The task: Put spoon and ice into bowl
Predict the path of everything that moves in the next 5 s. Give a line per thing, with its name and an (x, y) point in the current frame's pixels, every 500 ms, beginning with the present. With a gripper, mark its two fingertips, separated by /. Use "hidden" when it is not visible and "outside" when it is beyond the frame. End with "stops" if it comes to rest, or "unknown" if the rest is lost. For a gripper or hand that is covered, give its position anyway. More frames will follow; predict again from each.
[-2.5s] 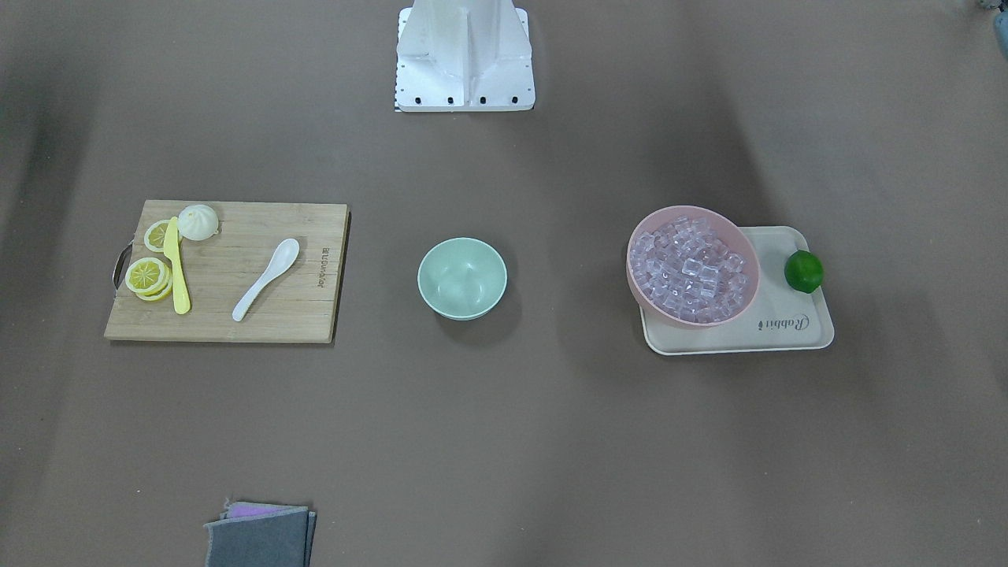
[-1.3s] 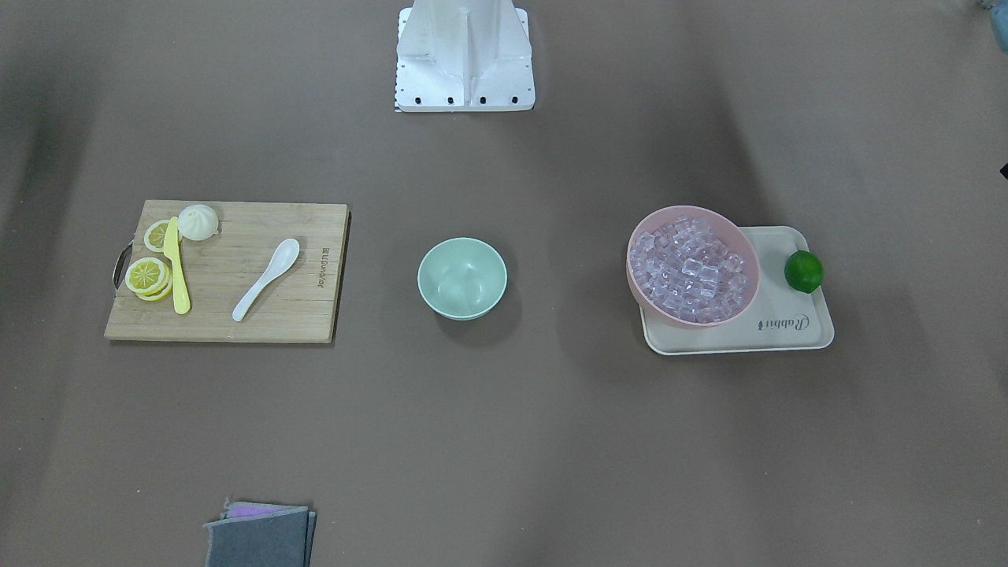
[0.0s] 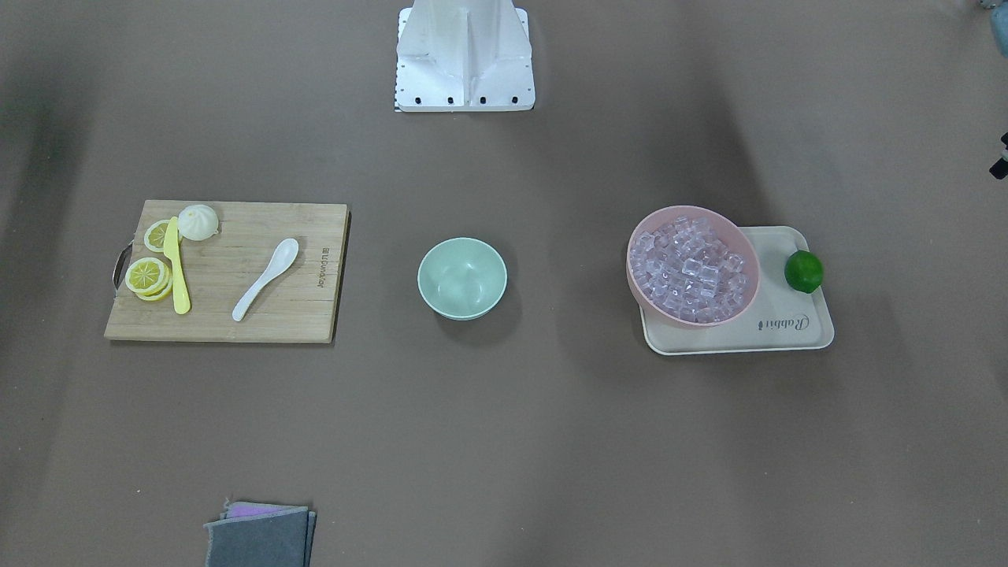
white spoon: (269, 274) (269, 274) (269, 274) (269, 274) (269, 274) (269, 274) (267, 273) (265, 273) (271, 271) (327, 272) (382, 273)
robot's left gripper: outside/(998, 177) outside/(960, 177) (966, 208)/(918, 191) (897, 212)/(848, 190) (858, 222)/(808, 198) (833, 230)/(782, 205) (801, 232)/(751, 203) (776, 236)/(725, 207) (758, 238)/(706, 209) (742, 231)/(691, 203) (730, 223)/(679, 197)
robot's right gripper: outside outside (67, 247)/(8, 255) (165, 255)/(111, 258) (227, 258)/(177, 255) (264, 272)/(221, 264) (280, 288)/(244, 279) (275, 290)/(249, 284) (268, 288)/(259, 286) (295, 289)/(286, 286) (366, 287)/(358, 284)

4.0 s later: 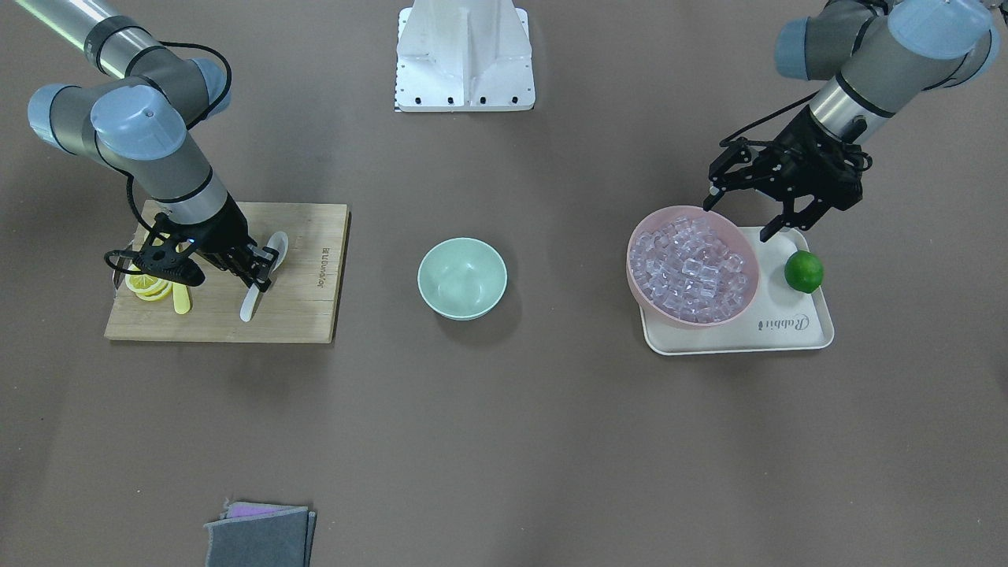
white spoon: (266, 271) (322, 272) (377, 273) (419, 279) (437, 292) (450, 300) stops
robot's left gripper: (760, 238)/(708, 209) (743, 232)/(692, 204) (731, 223)/(679, 197) (728, 226)/(677, 201) (726, 227)/(676, 203) (725, 231)/(676, 209) (722, 236)/(677, 216) (721, 237)/(683, 221) (719, 237)/(687, 224) (715, 231)/(696, 224) (712, 225)/(698, 220)
robot's right gripper: (267, 288)/(259, 286) (290, 288)/(282, 286) (359, 287)/(351, 284) (430, 293)/(422, 289) (444, 298)/(436, 294) (447, 304)/(429, 294) (441, 306)/(395, 284) (412, 286)/(364, 264) (407, 282)/(359, 260) (409, 279)/(360, 257) (406, 273)/(358, 251)

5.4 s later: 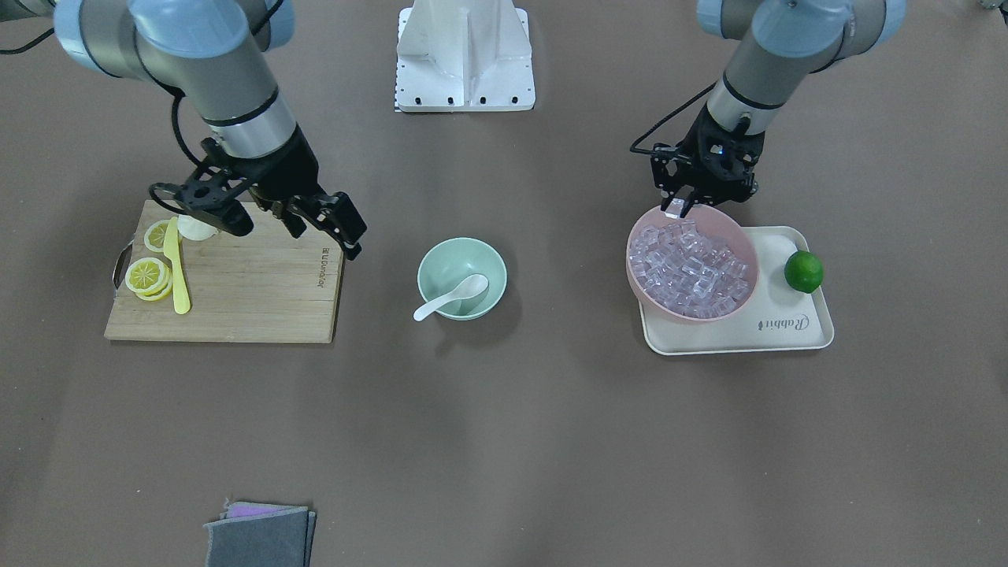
clear ice cube: (676, 208) (588, 233) (500, 258) (471, 267) stops
robot's left gripper: (685, 214)/(670, 209) (581, 224)/(565, 220) (480, 255)/(463, 254) (513, 260)/(458, 251) (663, 227)/(599, 215) (876, 210)/(804, 196) outside/(980, 166) outside outside outside outside
robot's right gripper: (357, 256)/(306, 236) (220, 239)/(164, 225) (110, 237)/(47, 229) (87, 238)/(22, 232) (65, 230)/outside (9, 218)/outside outside outside outside outside outside

